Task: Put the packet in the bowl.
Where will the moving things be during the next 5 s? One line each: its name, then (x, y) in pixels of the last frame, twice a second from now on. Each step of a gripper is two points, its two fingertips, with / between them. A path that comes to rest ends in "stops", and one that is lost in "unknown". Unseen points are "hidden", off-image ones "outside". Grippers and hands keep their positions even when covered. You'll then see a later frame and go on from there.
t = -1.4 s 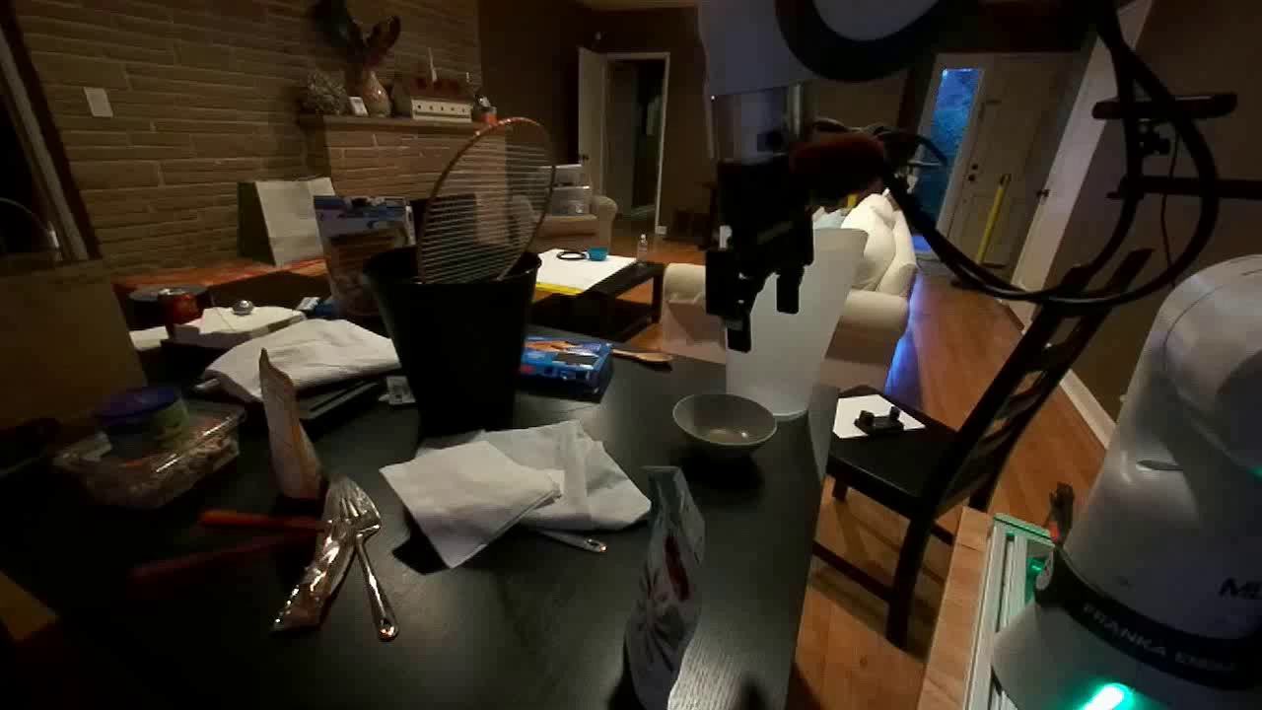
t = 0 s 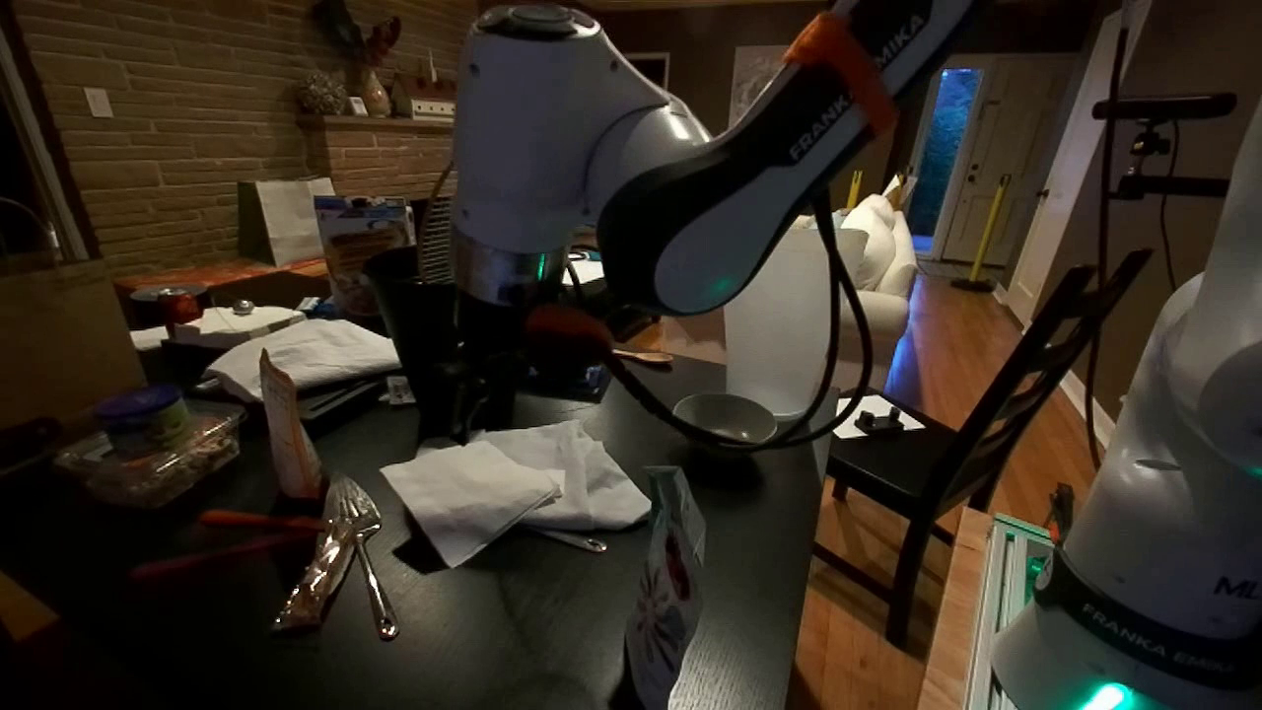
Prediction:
foil snack bar packet: (318, 578) (318, 578) (318, 578) (318, 578) (318, 578) hidden hidden hidden hidden hidden (130, 564)
gripper: (515, 386)/(460, 435) (500, 387)/(450, 440) (411, 467)/(383, 536) (319, 534)/(302, 616) (328, 545)/(313, 631) (311, 573)/(299, 631) (288, 595)/(282, 623) (270, 598)/(258, 642) (264, 610)/(255, 645) (267, 620)/(267, 620) (131, 535)/(131, 536)

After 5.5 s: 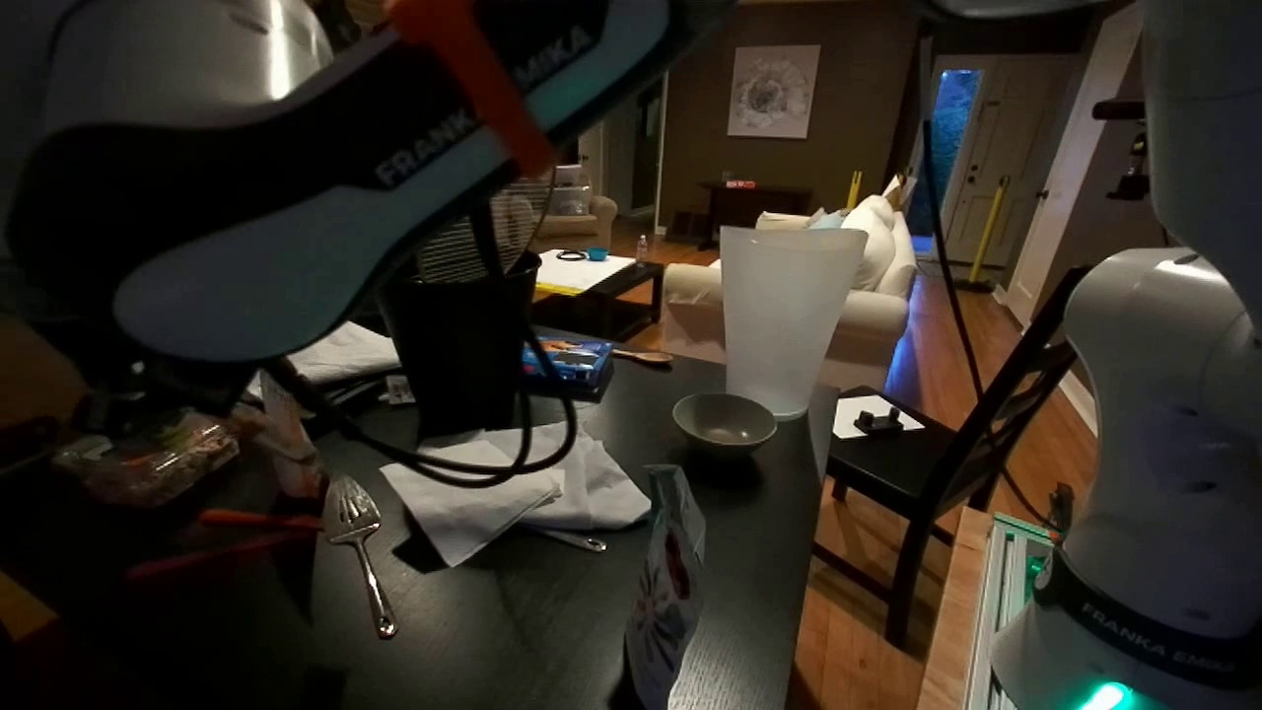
foil snack bar packet: (260, 426) (356, 442) (402, 446) (612, 394) (728, 363) (730, 367) (759, 370) (780, 372) stops
gripper: (207, 404)/(207, 404) (331, 366)/(330, 367) (407, 355)/(406, 356) (635, 311)/(635, 312) (710, 302)/(709, 302) (713, 317)/(712, 317) (754, 323)/(753, 323) (774, 331)/(774, 331) (771, 318)/(771, 318) (778, 315)/(777, 315) (780, 329)/(780, 330)

